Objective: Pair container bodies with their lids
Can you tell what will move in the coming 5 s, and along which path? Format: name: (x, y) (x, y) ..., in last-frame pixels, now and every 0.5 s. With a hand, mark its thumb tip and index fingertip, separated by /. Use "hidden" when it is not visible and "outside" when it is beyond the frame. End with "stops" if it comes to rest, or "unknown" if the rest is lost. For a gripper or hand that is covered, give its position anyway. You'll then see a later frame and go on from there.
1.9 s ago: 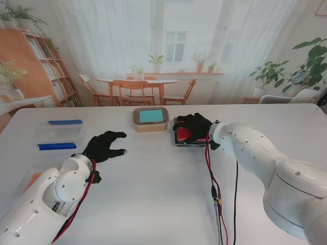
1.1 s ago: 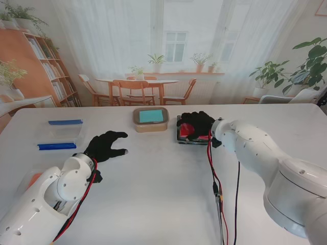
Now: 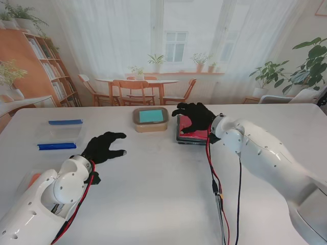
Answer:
clear lid with orange label: (49, 185) (49, 185) (49, 185) (49, 185) (49, 185) (49, 185) (49, 185) (49, 185) (50, 185) (56, 186) (71, 188)
left hand: (125, 153)/(125, 136) (127, 154)/(127, 136) (121, 159)/(122, 144) (78, 167)/(76, 154) (47, 166)/(41, 156) (39, 171)/(30, 161) (32, 176)/(22, 166) (34, 181)/(22, 173) (38, 181)/(25, 176) (45, 182)/(33, 177) (61, 181)/(49, 174)
right hand: (181, 132)/(173, 114) (179, 137)/(178, 123) (177, 153)/(180, 146) (176, 165)/(180, 160) (176, 167)/(180, 162) (179, 167)/(182, 161) (181, 168)/(183, 160) stops

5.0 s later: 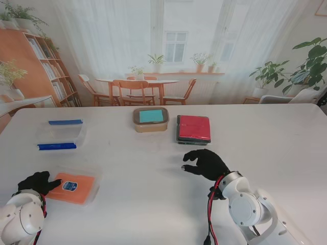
clear lid with orange label: (71, 188) (81, 194) (92, 201) (99, 205) (108, 209) (116, 213) (127, 216) (137, 220) stops
left hand: (61, 181)/(49, 174) (72, 184)/(60, 178) (83, 188)/(71, 181) (86, 194)/(73, 188) (95, 196)/(82, 191) (100, 202)/(88, 197) (109, 207)/(97, 203) (118, 209)/(107, 206) (114, 203)/(104, 201) (99, 172)/(89, 168) (84, 145)/(78, 133)

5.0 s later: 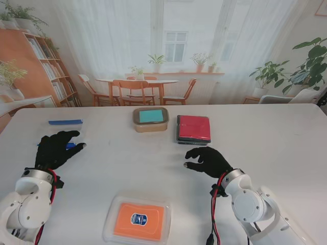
clear container with blue clips: (61, 134) (61, 134) (61, 134) (61, 134) (61, 134) (61, 134) (61, 134) (65, 138) (81, 145) (105, 149) (116, 155)
left hand: (85, 145)/(79, 133) (71, 145)/(68, 125) (66, 149)/(67, 127) (67, 149)/(72, 129) (69, 148)/(72, 130) (69, 146)/(73, 132) (70, 145)/(73, 137) (77, 149)/(80, 140) (92, 157)/(95, 148) (114, 162)/(117, 152) (124, 167)/(127, 157)

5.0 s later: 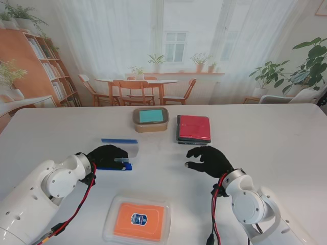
clear container with blue clips: (116, 155) (121, 161) (128, 164) (130, 163) stops
left hand: (124, 167)/(127, 157) (132, 177)/(135, 167) (140, 181)/(143, 170) (143, 181)/(147, 170) (143, 181)/(149, 170) (143, 178)/(151, 166) (135, 166)/(143, 150) (113, 173)/(117, 159) (107, 187)/(104, 190) (107, 198)/(99, 209) (109, 202)/(99, 215)
right hand: (186, 164)/(188, 156) (187, 165)/(188, 157) (187, 166)/(188, 157) (186, 166)/(187, 158) (185, 167)/(186, 158) (184, 167)/(186, 158) (185, 166)/(186, 158) (187, 168)/(190, 160) (184, 187)/(191, 182) (181, 201)/(191, 198) (177, 207)/(188, 209)

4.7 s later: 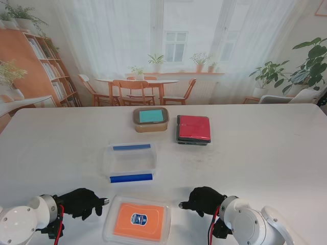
clear lid with orange label: (138, 220) (138, 220) (138, 220) (138, 220) (139, 220) (140, 220) (141, 220) (142, 219) (143, 218) (143, 216) (143, 215)
left hand: (108, 201)/(99, 213) (109, 203)/(100, 217) (111, 205)/(101, 219) (113, 206)/(102, 222) (115, 207)/(102, 224) (118, 206)/(104, 224) (120, 204)/(105, 223) (121, 205)/(105, 225) (121, 203)/(106, 225) (120, 202)/(107, 223) (120, 200)/(108, 222)
right hand: (180, 205)/(190, 203) (175, 209)/(186, 213) (169, 213)/(181, 223) (165, 214)/(178, 227) (163, 215)/(176, 229) (164, 214)/(176, 229) (164, 213)/(177, 227) (165, 209)/(177, 224) (166, 206)/(177, 221) stops

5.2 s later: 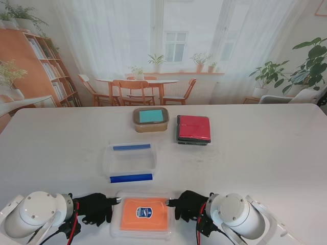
clear lid with orange label: (144, 214) (144, 214) (142, 214) (141, 212) (140, 210) (138, 208) (136, 202) (135, 194) (134, 186) (133, 177) (133, 167)
left hand: (121, 200)/(108, 221) (120, 200)/(108, 220) (118, 199)/(106, 220) (117, 198)/(105, 219) (115, 197)/(104, 218) (114, 197)/(103, 217) (112, 192)/(101, 213) (112, 185)/(101, 205) (112, 176)/(100, 197) (112, 167)/(101, 188) (111, 157)/(100, 177)
right hand: (167, 203)/(177, 218) (166, 202)/(177, 218) (165, 203)/(175, 218) (164, 201)/(175, 216) (163, 198)/(174, 214) (162, 195)/(173, 210) (160, 188)/(171, 203) (159, 180)/(169, 195) (157, 170)/(167, 186) (156, 161)/(166, 177) (154, 152)/(163, 167)

